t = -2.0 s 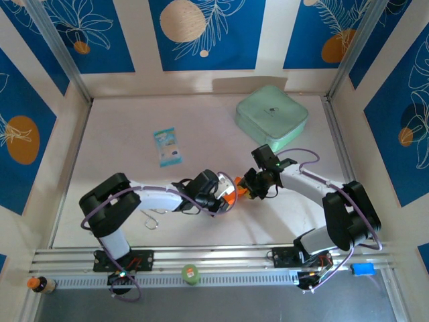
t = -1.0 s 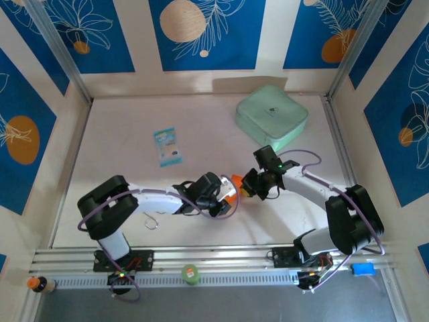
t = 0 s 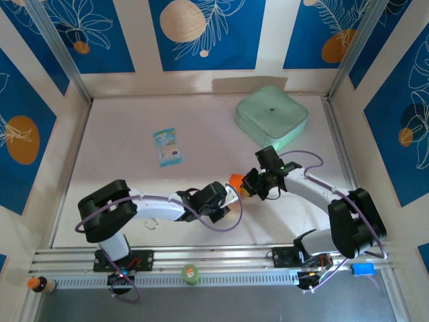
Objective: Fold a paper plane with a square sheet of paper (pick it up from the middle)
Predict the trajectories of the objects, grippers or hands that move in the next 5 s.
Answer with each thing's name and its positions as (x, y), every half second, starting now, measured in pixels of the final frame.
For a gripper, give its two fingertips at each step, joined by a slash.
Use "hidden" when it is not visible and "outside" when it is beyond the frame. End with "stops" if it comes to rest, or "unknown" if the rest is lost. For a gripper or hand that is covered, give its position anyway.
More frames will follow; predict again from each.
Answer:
robot's left gripper: (224, 203)/(227, 208) (225, 205)/(226, 207) (226, 205)/(228, 208) (228, 206)/(228, 207) (230, 207)/(231, 208) (233, 210)/(233, 210) (233, 208)/(234, 208) (232, 205)/(232, 206) (228, 202)/(228, 202) (227, 200)/(227, 200) (226, 199)/(226, 199)
robot's right gripper: (243, 190)/(243, 190) (243, 189)/(244, 190) (243, 190)/(243, 190) (243, 187)/(247, 192) (252, 182)/(259, 188) (256, 187)/(262, 192) (248, 192)/(252, 194) (241, 191)/(243, 192) (235, 188)/(236, 189) (229, 184)/(230, 185) (229, 183)/(230, 184)

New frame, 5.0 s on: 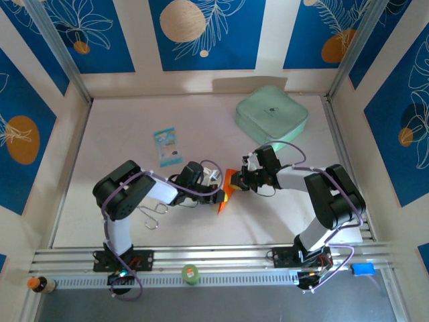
robot's left gripper: (226, 199)/(226, 199) (226, 198)/(226, 198) (225, 198)/(226, 198) (225, 198)/(225, 198) (224, 198)/(226, 197) (220, 199)/(222, 199) (219, 204)/(219, 204) (217, 206)/(219, 206) (216, 209)/(218, 208) (213, 212)/(216, 212) (224, 194)/(224, 194)

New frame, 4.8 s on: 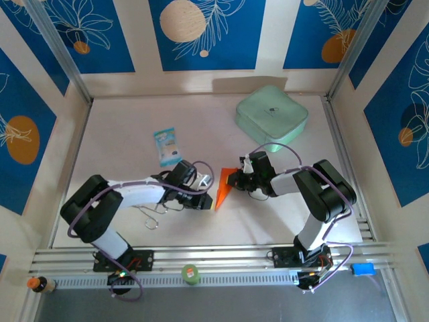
robot's left gripper: (211, 208)/(213, 208) (229, 193)/(229, 193) (223, 198)/(224, 198) (223, 201)/(223, 201) (223, 201)/(223, 201) (223, 201)/(223, 201) (223, 201)/(223, 201) (223, 201)/(223, 201) (223, 201)/(223, 201) (223, 201)/(223, 201) (220, 204)/(221, 204)
robot's right gripper: (227, 182)/(227, 182) (227, 182)/(227, 182) (228, 182)/(228, 182) (229, 180)/(229, 180) (225, 187)/(225, 187) (231, 180)/(231, 180) (239, 171)/(239, 171) (230, 172)/(230, 172) (227, 181)/(227, 181) stops

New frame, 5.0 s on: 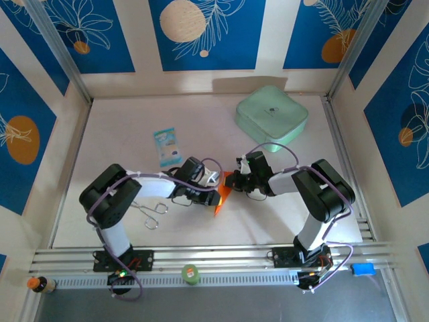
robot's left gripper: (220, 204)/(221, 204) (227, 202)/(230, 202) (219, 209)/(221, 209) (210, 218)/(211, 218) (211, 210)/(211, 210) (224, 202)/(226, 202) (210, 214)/(212, 215) (212, 204)/(214, 205) (221, 201)/(223, 201) stops
robot's right gripper: (225, 183)/(225, 183) (225, 183)/(225, 183) (224, 184)/(224, 184) (224, 184)/(224, 185) (224, 184)/(224, 184) (224, 184)/(224, 184) (224, 184)/(224, 184) (224, 184)/(224, 184) (224, 180)/(224, 180) (228, 183)/(228, 183) (240, 170)/(240, 170)

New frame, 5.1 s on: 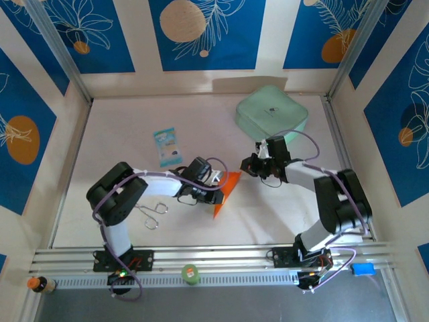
orange paper plane: (226, 188) (225, 188) (224, 188) (224, 188) (224, 188) (224, 188) (220, 182) (207, 178) (202, 181) (206, 184) (207, 184)
robot's left gripper: (222, 202)/(223, 202) (215, 186)/(220, 187) (211, 196)/(217, 196) (213, 198)/(218, 198) (216, 198)/(220, 198) (218, 200)/(221, 199) (218, 200)/(219, 200) (201, 188)/(202, 188) (199, 192)/(199, 192) (201, 195)/(201, 195) (201, 196)/(202, 196)
robot's right gripper: (240, 168)/(240, 168) (231, 191)/(233, 192) (228, 194)/(231, 195) (227, 196)/(229, 197) (227, 199)/(228, 199) (228, 200)/(229, 201) (228, 198)/(229, 199) (238, 189)/(240, 190) (242, 189)/(244, 190) (243, 191)/(245, 192) (243, 194)/(245, 195)

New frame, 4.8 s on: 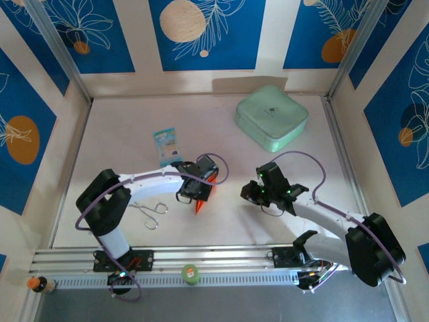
robot's left gripper: (201, 195)/(201, 196) (201, 196)/(203, 196) (200, 197)/(204, 198) (200, 197)/(204, 199) (198, 196)/(205, 198) (200, 194)/(210, 195) (201, 187)/(212, 188) (153, 160)/(179, 162) (121, 160)/(145, 160) (125, 159)/(147, 159) (125, 153)/(148, 154)
robot's right gripper: (243, 193)/(245, 194) (243, 194)/(245, 195) (243, 194)/(245, 195) (242, 195)/(244, 195) (244, 196)/(246, 197) (247, 196)/(250, 197) (253, 194)/(258, 197) (274, 162)/(288, 165) (277, 156)/(291, 156) (271, 152)/(292, 151) (270, 151)/(292, 150)

